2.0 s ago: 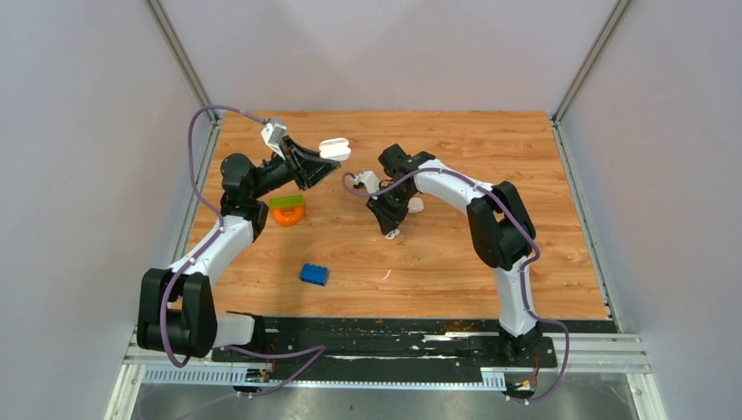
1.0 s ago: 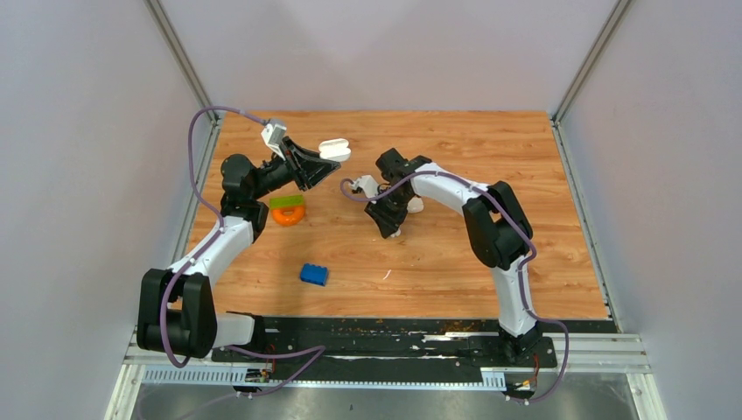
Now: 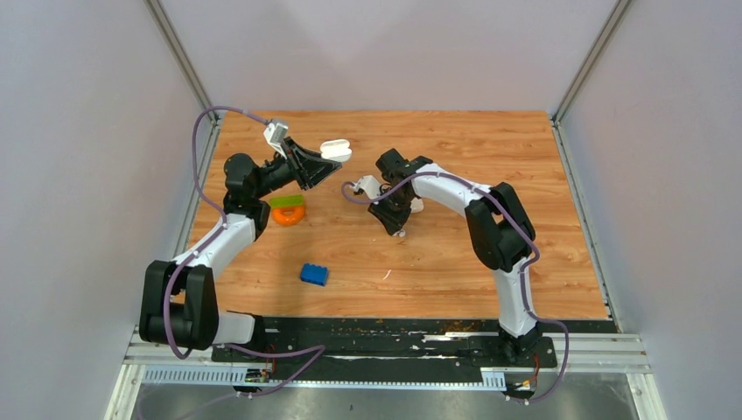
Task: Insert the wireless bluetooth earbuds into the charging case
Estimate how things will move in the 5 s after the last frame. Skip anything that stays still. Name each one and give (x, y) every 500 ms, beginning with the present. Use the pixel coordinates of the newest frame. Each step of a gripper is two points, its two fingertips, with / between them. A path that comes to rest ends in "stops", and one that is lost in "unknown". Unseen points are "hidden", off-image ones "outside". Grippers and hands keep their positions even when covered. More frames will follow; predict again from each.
white charging case: (336, 151) (336, 151) (337, 152) (348, 170) (361, 194) (368, 204) stops
robot's left gripper: (337, 159)/(340, 163) (338, 160)/(340, 163) (338, 160)/(341, 163) (345, 168)/(347, 173) (363, 200)/(364, 206) (372, 209)/(372, 216) stops
robot's right gripper: (390, 234)/(392, 229) (392, 235)/(393, 231) (394, 231)/(395, 230) (409, 209)/(409, 208) (393, 208)/(392, 206) (386, 208)/(385, 207) stops

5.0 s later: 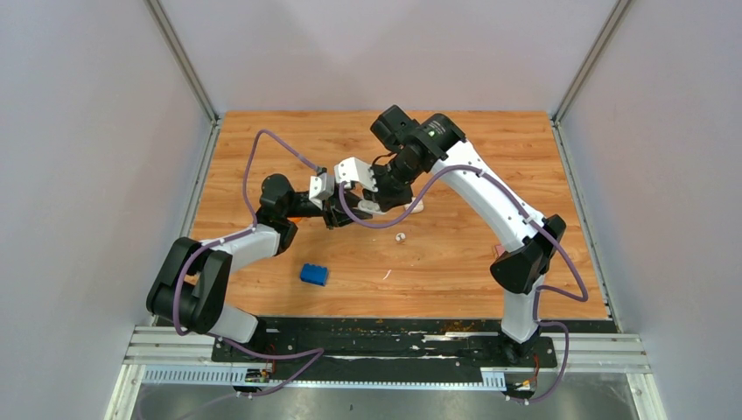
white charging case: (369, 205) (369, 204) (372, 200) (363, 187) (353, 173) (340, 161) (333, 155) stops
robot's left gripper: (373, 207)/(373, 215) (373, 205)/(373, 212) (373, 202)/(373, 210) (372, 203)/(373, 211) (352, 171)/(354, 178) (334, 161)/(338, 167) stops
robot's right gripper: (384, 209)/(383, 208) (385, 209)/(384, 204) (391, 206)/(390, 198) (390, 216)/(390, 182) (417, 187)/(432, 159) (403, 218)/(403, 211) (404, 231)/(403, 224) (401, 230)/(401, 225) (399, 232)/(399, 227) (400, 236)/(399, 232) (401, 240)/(401, 239)

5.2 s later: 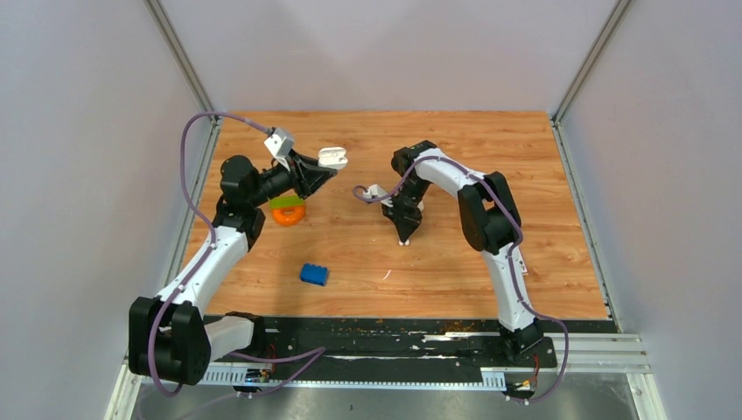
white charging case: (333, 158) (336, 161) (354, 188) (363, 195) (367, 197) (367, 197) (367, 197) (364, 193) (365, 194) (368, 196) (373, 198)
white earbud: (403, 242) (413, 213) (397, 193) hidden hidden hidden hidden hidden hidden hidden hidden
robot's left gripper: (331, 165)/(335, 169) (335, 168)/(339, 173) (358, 200)/(360, 207) (363, 199)/(364, 207) (365, 198)/(366, 206) (367, 197)/(368, 205) (367, 197)/(368, 205) (367, 195)/(368, 203) (367, 197)/(368, 205) (369, 191)/(371, 197) (371, 202)/(373, 206)
robot's right gripper: (403, 241)/(402, 240) (411, 210)/(411, 209) (378, 195)/(378, 193) (375, 199)/(374, 197) (364, 194)/(363, 192) (361, 193)/(361, 191) (361, 195)/(361, 192) (369, 199)/(368, 186) (384, 207)/(383, 178) (379, 216)/(376, 185) (419, 186)/(430, 159)

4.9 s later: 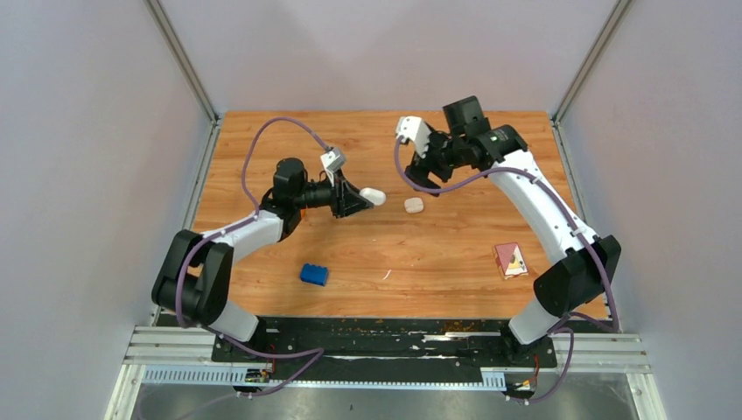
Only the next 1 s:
white charging case: (372, 197) (380, 206) (383, 210)
robot's left gripper: (370, 200)/(373, 204) (377, 208)/(380, 209) (374, 217)/(382, 219)
robot's right gripper: (414, 189)/(423, 161) (426, 201)/(442, 171) (429, 199)/(447, 168)

